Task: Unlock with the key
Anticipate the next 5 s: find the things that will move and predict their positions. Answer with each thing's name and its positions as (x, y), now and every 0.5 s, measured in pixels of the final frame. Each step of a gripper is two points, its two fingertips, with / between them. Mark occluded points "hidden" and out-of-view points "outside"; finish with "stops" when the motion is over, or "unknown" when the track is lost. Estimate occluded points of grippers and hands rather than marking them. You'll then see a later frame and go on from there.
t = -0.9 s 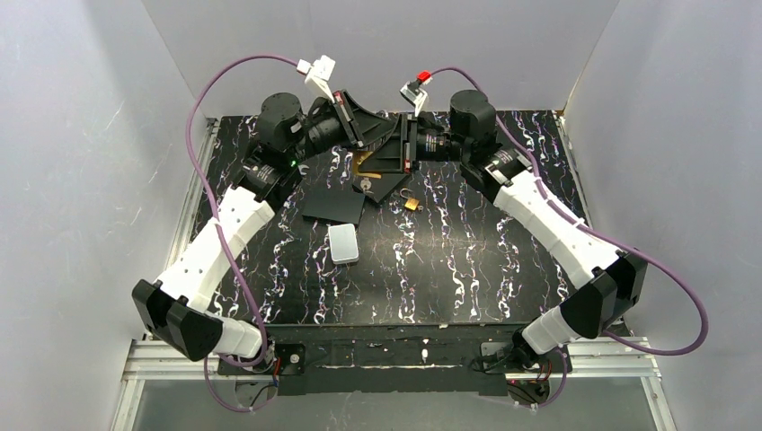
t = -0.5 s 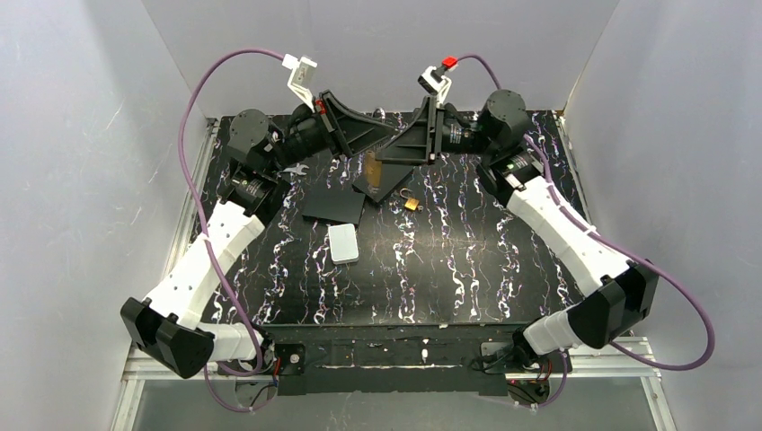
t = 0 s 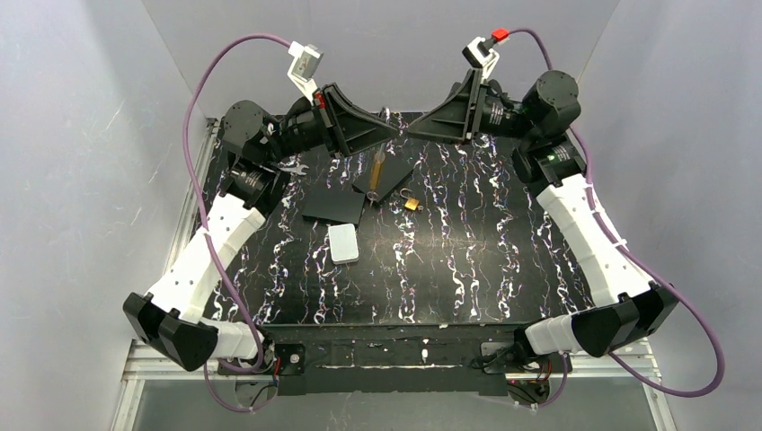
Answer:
large brass padlock with long shackle: (379, 167) (381, 173) (384, 176) (386, 179) (387, 181) (396, 187) (390, 204) (418, 211) (437, 237) (438, 250) (433, 253)
small silver key: (371, 196) (374, 201) (376, 202) (378, 204) (380, 204) (395, 209) (388, 226) (414, 233) (436, 260) (441, 271) (435, 273)
robot's left gripper: (392, 130)/(392, 130) (399, 139)/(399, 139) (403, 146)/(403, 146) (406, 151)/(406, 152) (404, 155)/(404, 155) (404, 158)/(404, 159) (393, 178)/(397, 186) (378, 201)/(381, 211) (374, 216)/(377, 224) (366, 223)/(371, 231) (362, 224)/(369, 230)
robot's right gripper: (410, 126)/(406, 131) (408, 105)/(404, 117) (391, 113)/(406, 131) (390, 129)/(407, 143) (389, 135)/(396, 139) (393, 139)/(394, 139) (392, 164)/(392, 164) (427, 184)/(427, 184) (452, 218)/(452, 218) (415, 222)/(415, 222) (412, 222)/(413, 223)

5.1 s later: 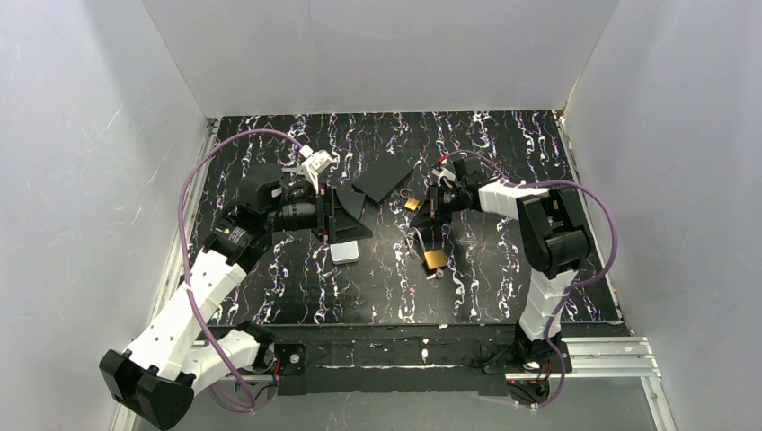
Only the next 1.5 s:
robot's left gripper: (362, 225)/(369, 231) (342, 211)/(358, 218) (280, 193)/(316, 198) (250, 202)/(290, 203)
robot's right gripper: (412, 224)/(412, 224) (410, 184)/(429, 189) (455, 135)/(486, 144) (484, 152)/(516, 167)

